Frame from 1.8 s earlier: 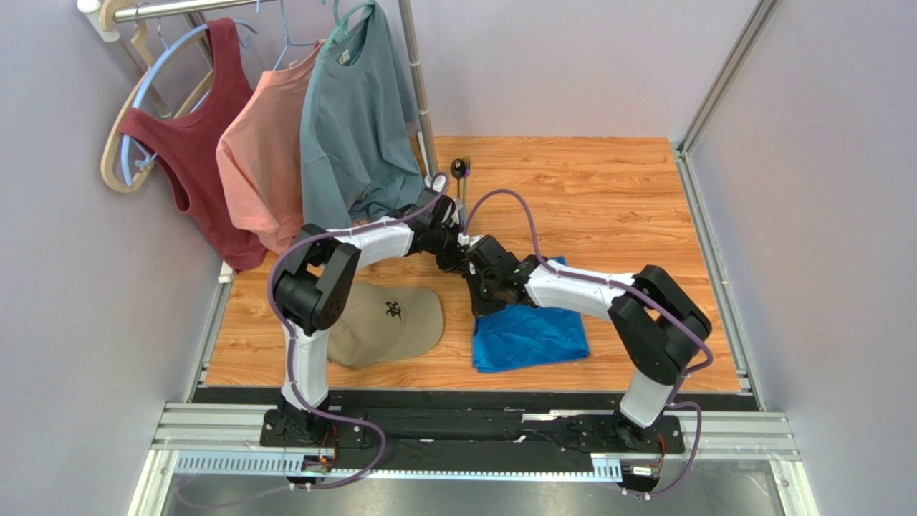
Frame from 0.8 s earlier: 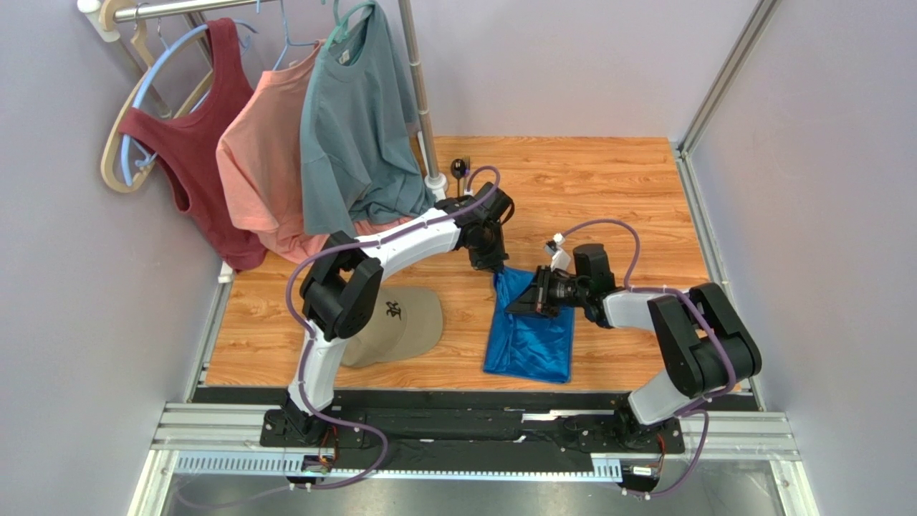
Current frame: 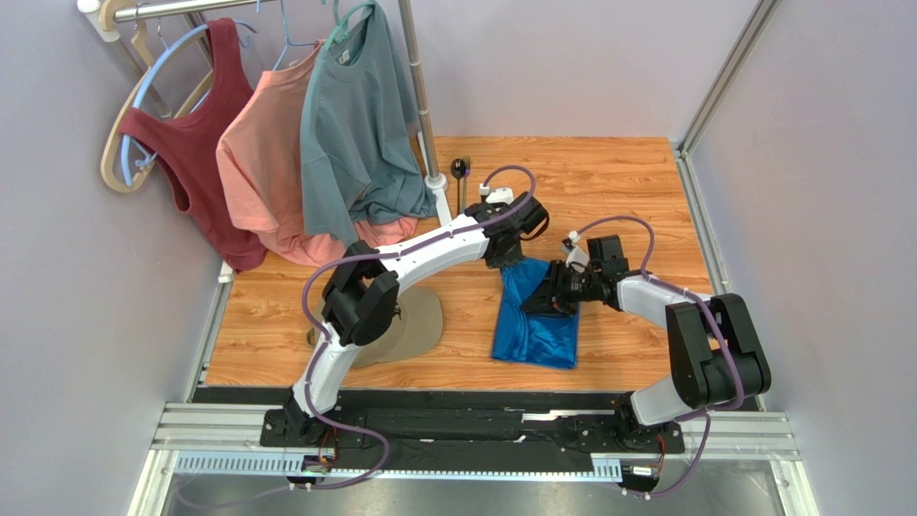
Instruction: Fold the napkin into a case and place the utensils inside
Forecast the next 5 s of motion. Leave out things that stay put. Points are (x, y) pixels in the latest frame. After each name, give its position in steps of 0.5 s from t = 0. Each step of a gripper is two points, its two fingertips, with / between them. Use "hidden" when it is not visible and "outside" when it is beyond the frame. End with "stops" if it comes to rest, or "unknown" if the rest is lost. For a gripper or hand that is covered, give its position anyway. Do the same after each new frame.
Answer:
blue napkin: (539, 312) (530, 301) (529, 300) (524, 301) (523, 303) (521, 298) stops
robot's left gripper: (504, 261)/(504, 261) (498, 254)/(498, 254) (504, 251)/(504, 251) (519, 248)/(519, 248) (523, 252)/(523, 252) (531, 251)/(531, 251) (534, 252)/(534, 252) (538, 252)/(538, 252) (521, 254)/(552, 262) (509, 245)/(509, 245) (521, 255)/(521, 255)
robot's right gripper: (521, 307)/(527, 311) (530, 282)/(535, 285) (525, 282)/(525, 282) (521, 283)/(521, 283) (530, 281)/(530, 281) (531, 283)/(531, 283) (526, 284)/(526, 284) (549, 279)/(549, 279) stops

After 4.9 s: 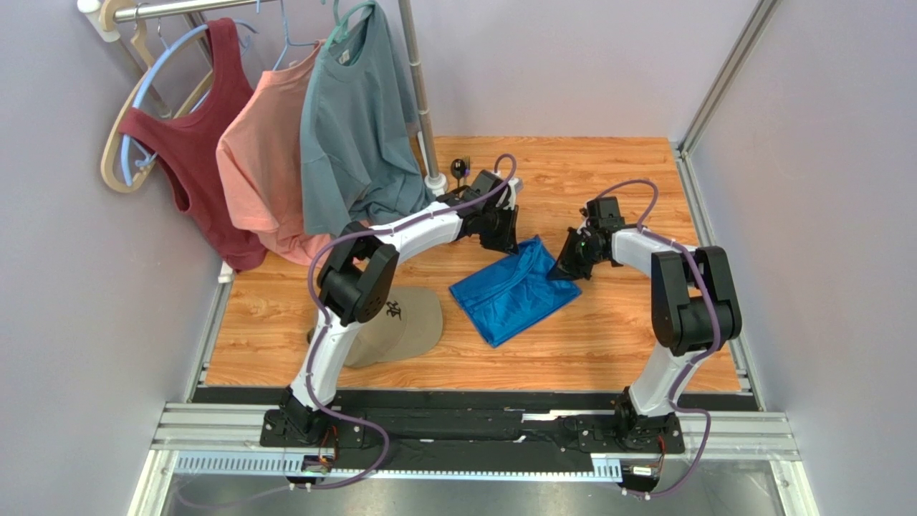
robot's left gripper: (518, 253)/(518, 253) (534, 269)/(534, 269) (529, 266)/(532, 267) (488, 264)/(495, 264) (478, 293)/(488, 294) (506, 295)/(512, 297) (507, 275)/(513, 277) (518, 242)/(527, 245) (529, 244)/(535, 246) stops
robot's right gripper: (550, 276)/(550, 276) (543, 262)/(543, 262) (542, 255)/(542, 255) (541, 256)/(542, 256) (549, 250)/(561, 257) (530, 249)/(545, 256) (536, 241)/(536, 241) (531, 239)/(544, 247) (548, 274)/(548, 275) (530, 288)/(530, 288) (524, 315)/(524, 315)

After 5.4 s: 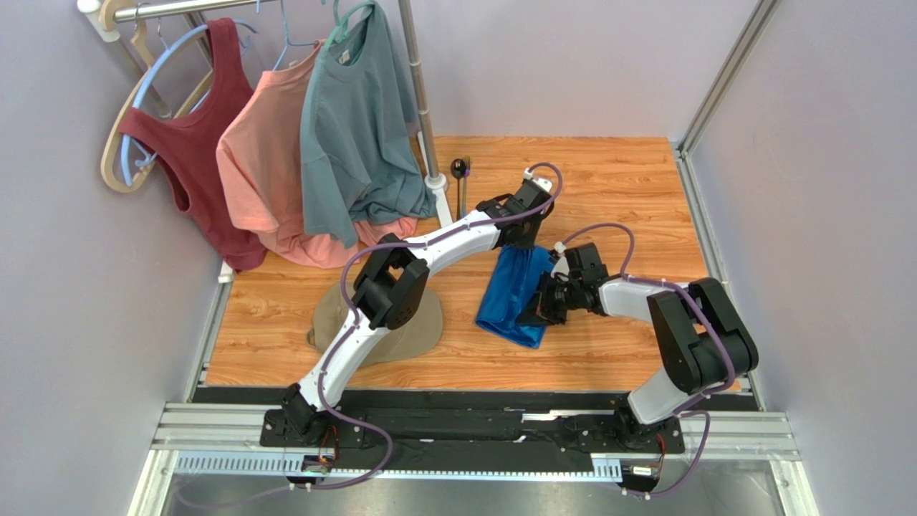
robot's left gripper: (525, 242)/(525, 242) (518, 246)/(532, 251) (524, 260)/(524, 260) (518, 312)/(524, 315) (503, 319)/(511, 323) (503, 325)/(512, 330) (510, 326)/(510, 326) (512, 326)/(512, 326) (521, 329)/(521, 329) (524, 330)/(524, 330) (517, 327)/(519, 328)
robot's right gripper: (517, 321)/(517, 321) (519, 321)/(519, 321) (528, 301)/(528, 301) (526, 313)/(526, 313) (520, 319)/(520, 319) stops

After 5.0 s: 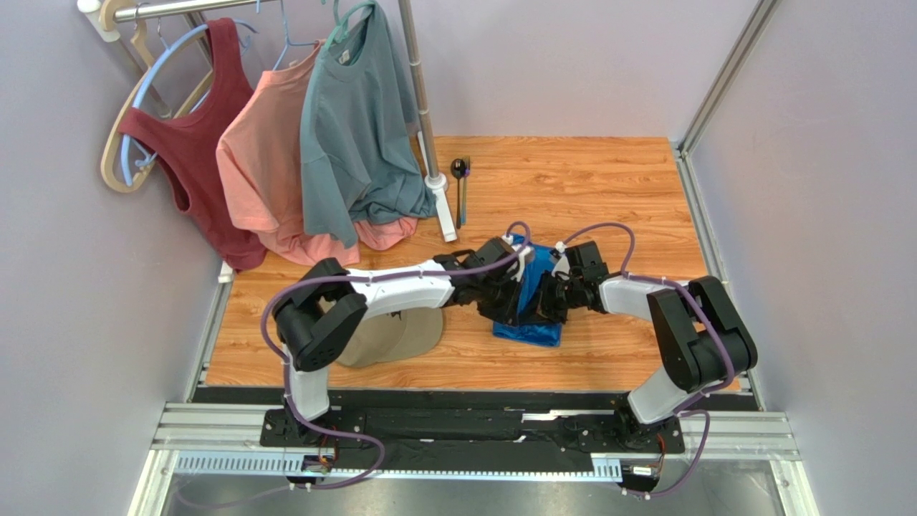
robot's left gripper: (515, 322)/(515, 322) (504, 327)/(504, 327) (500, 332)/(500, 332) (497, 336)/(497, 336) (515, 280)/(515, 280) (504, 301)/(504, 301) (503, 303)/(503, 303) (502, 260)/(511, 262) (502, 240)/(508, 243) (510, 246)/(514, 250) (505, 240)/(510, 245)
robot's right gripper: (517, 320)/(517, 320) (517, 321)/(517, 321) (516, 322)/(516, 322) (517, 323)/(517, 323) (515, 268)/(515, 268) (514, 253)/(514, 253) (526, 255)/(526, 255) stops

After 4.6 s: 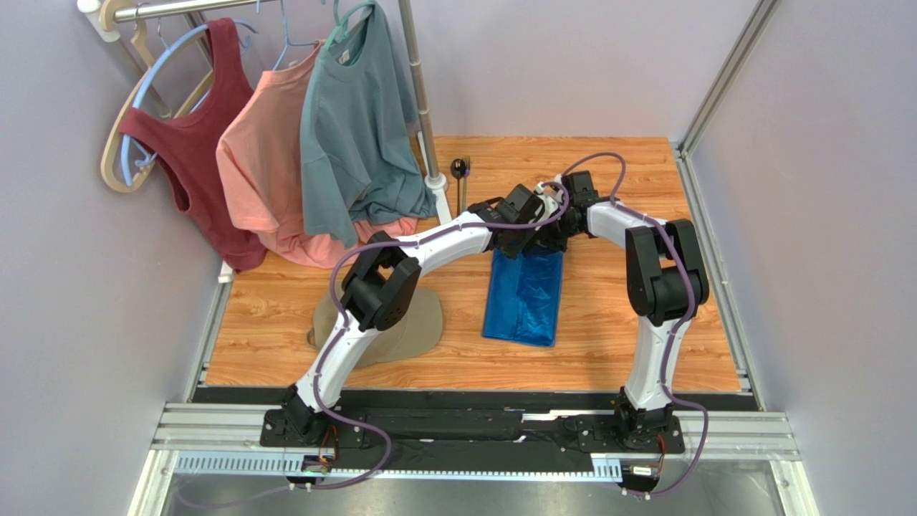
robot's left gripper: (508, 245)/(512, 249) (505, 240)/(510, 245) (511, 242)/(511, 242) (520, 249)/(520, 249) (512, 248)/(516, 250) (504, 238)/(510, 240) (503, 240)/(507, 241) (534, 284)/(553, 291) (541, 277)/(559, 285) stops
robot's right gripper: (526, 252)/(526, 252) (524, 251)/(524, 251) (525, 250)/(525, 250) (526, 250)/(526, 250) (529, 250)/(529, 250) (528, 249)/(528, 249) (534, 243)/(534, 243) (573, 268)/(590, 281) (584, 265)/(605, 285) (580, 260)/(601, 280) (577, 261)/(597, 280)

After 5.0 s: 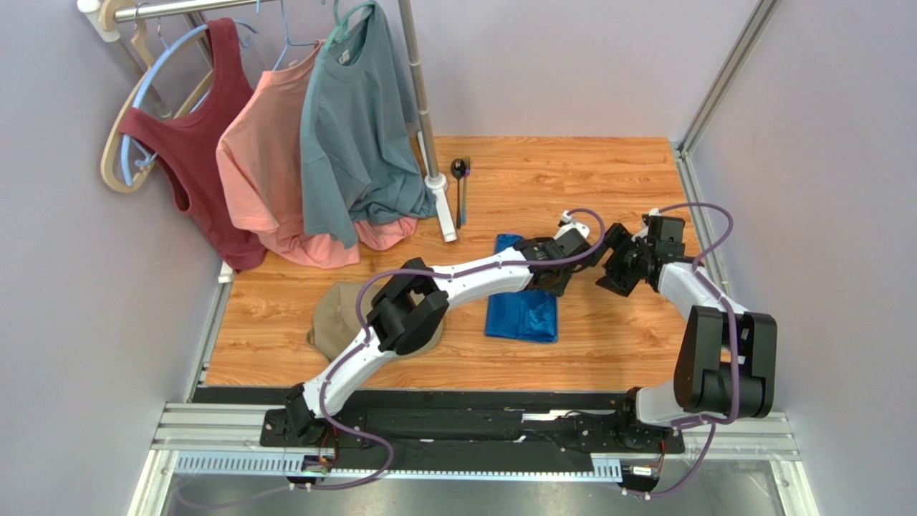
blue napkin: (524, 290) (523, 294) (519, 301) (521, 302) (523, 302) (528, 302) (530, 308) (535, 306) (538, 305) (534, 305) (529, 305)
robot's left gripper: (545, 282)/(556, 287) (546, 288)/(546, 288) (543, 297)/(543, 297) (548, 294)/(548, 294) (550, 293)/(550, 293) (554, 290)/(554, 290) (551, 294)/(557, 295) (523, 267)/(523, 267) (530, 276)/(530, 276) (536, 278)/(536, 278) (539, 279)/(539, 279)
robot's right gripper: (577, 261)/(597, 280) (569, 261)/(585, 277) (556, 259)/(570, 274) (555, 270)/(567, 282) (554, 274)/(558, 279) (551, 269)/(556, 277) (550, 281)/(550, 281) (554, 279)/(555, 280) (556, 278)/(558, 279) (540, 277)/(541, 277) (538, 279)/(539, 280)

